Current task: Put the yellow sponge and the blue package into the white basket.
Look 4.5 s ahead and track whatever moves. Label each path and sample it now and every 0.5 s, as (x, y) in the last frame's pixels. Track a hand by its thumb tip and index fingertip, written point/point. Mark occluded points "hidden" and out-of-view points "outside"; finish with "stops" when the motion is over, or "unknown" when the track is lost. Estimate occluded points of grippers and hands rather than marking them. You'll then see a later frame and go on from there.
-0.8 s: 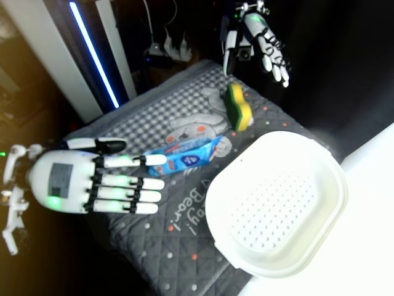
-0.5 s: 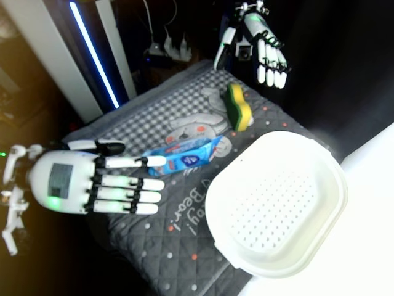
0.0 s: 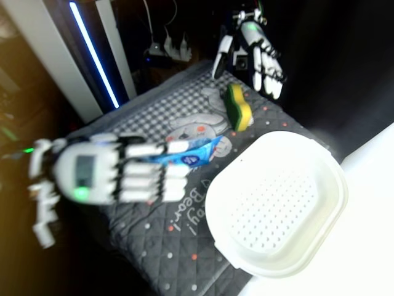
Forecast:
yellow and green sponge: (238, 107) (238, 107) (239, 106) (247, 91) (272, 115) (270, 155) (285, 160) (297, 158) stops
blue wet wipes package: (182, 156) (182, 156) (179, 154) (184, 143) (238, 165) (253, 190) (252, 201) (251, 205) stops
left robot hand: (144, 140)/(187, 146) (165, 135)/(209, 139) (171, 144)/(202, 148) (176, 132)/(203, 138) (225, 144)/(258, 154) (252, 169)/(280, 182) (203, 152)/(240, 165) (149, 134)/(193, 144) (133, 125)/(173, 134) (127, 120)/(163, 128)
right robot hand: (214, 78)/(257, 89) (212, 97)/(252, 118) (222, 106)/(246, 111) (233, 85)/(242, 94) (257, 102)/(276, 114) (249, 140)/(298, 168) (226, 109)/(278, 129) (211, 66)/(263, 65) (213, 50)/(268, 42) (214, 42)/(271, 35)

